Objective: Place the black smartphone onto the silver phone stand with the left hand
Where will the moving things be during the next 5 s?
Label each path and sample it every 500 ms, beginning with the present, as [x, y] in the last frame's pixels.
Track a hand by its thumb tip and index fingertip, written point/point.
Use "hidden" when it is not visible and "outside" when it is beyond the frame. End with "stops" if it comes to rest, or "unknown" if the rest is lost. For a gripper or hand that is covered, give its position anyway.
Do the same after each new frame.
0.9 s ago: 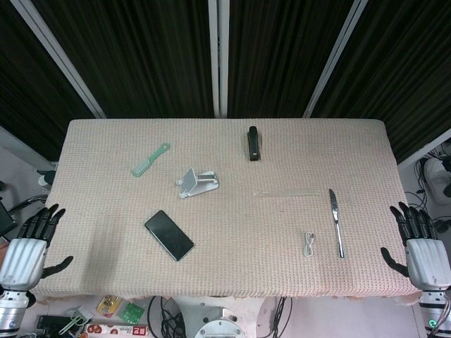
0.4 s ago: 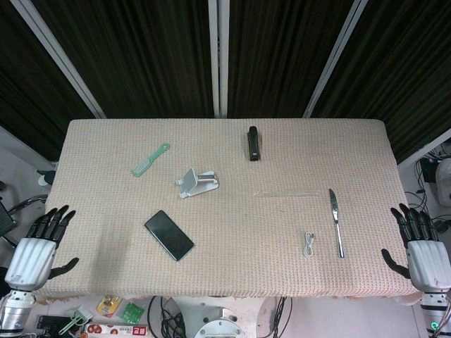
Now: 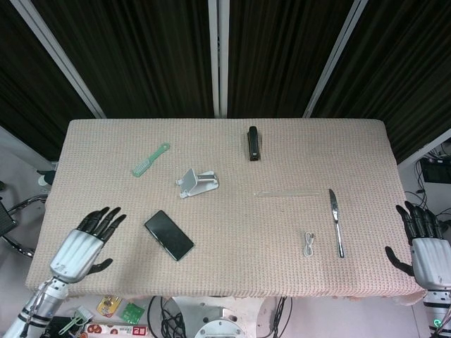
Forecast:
black smartphone: [169, 235] [169, 235] [169, 235] [169, 235] [170, 236] [171, 234] [163, 215] [149, 187] [166, 174] [179, 173] [183, 174]
left robot hand: [112, 260]/[126, 215] [157, 261]/[185, 227] [163, 260]/[192, 231] [164, 258]/[191, 232] [166, 257]/[191, 232] [168, 251]/[188, 227] [166, 229]/[176, 205] [155, 198]/[151, 175] [173, 182]/[166, 165] [181, 186]/[175, 164] [184, 188]/[179, 165]
right robot hand: [387, 246]/[397, 206] [394, 248]/[406, 206] [398, 247]/[411, 206] [399, 247]/[412, 205] [401, 248]/[414, 206] [401, 248]/[414, 207] [399, 248]/[412, 206] [397, 247]/[410, 205] [400, 245]/[414, 203] [403, 245]/[418, 203] [405, 245]/[420, 203]

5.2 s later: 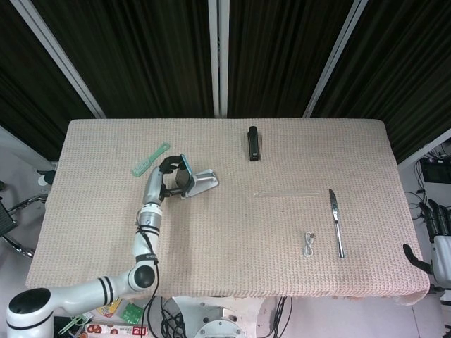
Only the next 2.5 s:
black smartphone: [184, 174] [185, 174] [186, 175] [189, 177] [192, 177] [193, 178]
left robot hand: [184, 189]/[180, 165] [185, 189]/[182, 166] [187, 190]/[183, 168] [191, 193]/[185, 170] [189, 195]/[182, 175] [181, 194]/[171, 171]

